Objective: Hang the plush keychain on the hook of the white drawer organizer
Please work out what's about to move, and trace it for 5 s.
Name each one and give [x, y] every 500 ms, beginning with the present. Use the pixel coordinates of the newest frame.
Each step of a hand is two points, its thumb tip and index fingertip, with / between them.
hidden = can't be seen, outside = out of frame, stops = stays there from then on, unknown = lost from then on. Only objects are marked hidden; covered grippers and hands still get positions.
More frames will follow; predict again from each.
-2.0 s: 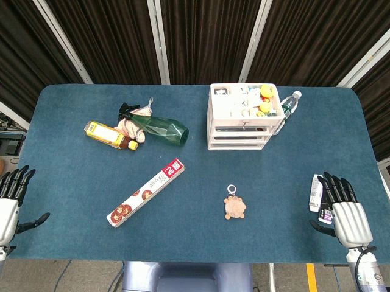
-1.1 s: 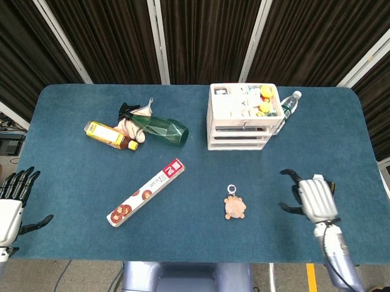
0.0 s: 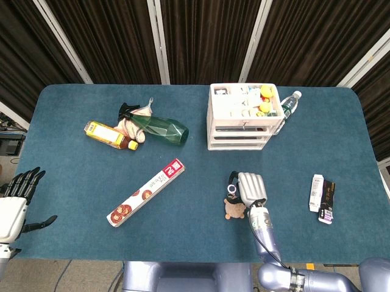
pink plush keychain: [235, 206] [235, 206] [235, 206] [235, 206] [235, 206] [235, 206] [235, 206] [234, 206] [234, 196] [234, 173] [240, 154]
right robot hand: [227, 197]/[230, 184] [228, 195]/[230, 187] [229, 200]/[230, 193] [228, 199]/[229, 193] [228, 198]/[229, 193] [230, 196]/[230, 193] [230, 195]/[230, 193] [229, 191]/[230, 188] [230, 179]/[232, 177] [235, 158]/[236, 155] [242, 143]/[244, 140]

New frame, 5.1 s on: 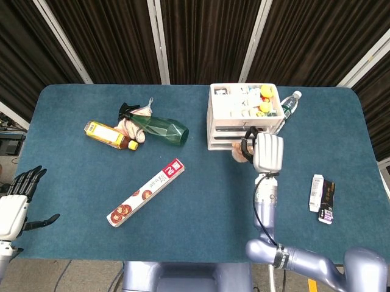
pink plush keychain: [241, 151] [239, 142] [244, 142] [247, 139] [251, 139] [256, 141] [253, 142] [243, 142] [239, 143] stops
right robot hand: [244, 140]/[246, 137] [246, 131]/[248, 128] [250, 130]/[252, 127] [253, 127]/[255, 124] [257, 128]/[260, 125] [264, 129]/[267, 127] [260, 130]/[263, 127] [250, 130]/[253, 127] [245, 129]/[248, 126] stops

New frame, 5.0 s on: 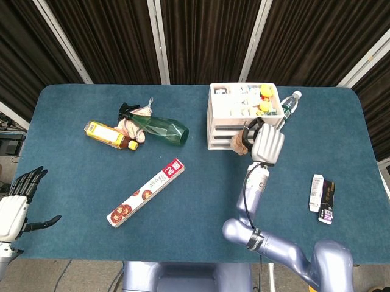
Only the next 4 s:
right robot hand: [246, 128]/[249, 127] [244, 129]/[249, 133] [244, 128]/[250, 131] [246, 127]/[252, 128] [245, 127]/[252, 127] [244, 128]/[252, 125] [246, 124]/[255, 122] [254, 130]/[264, 127] [284, 161]/[294, 141]

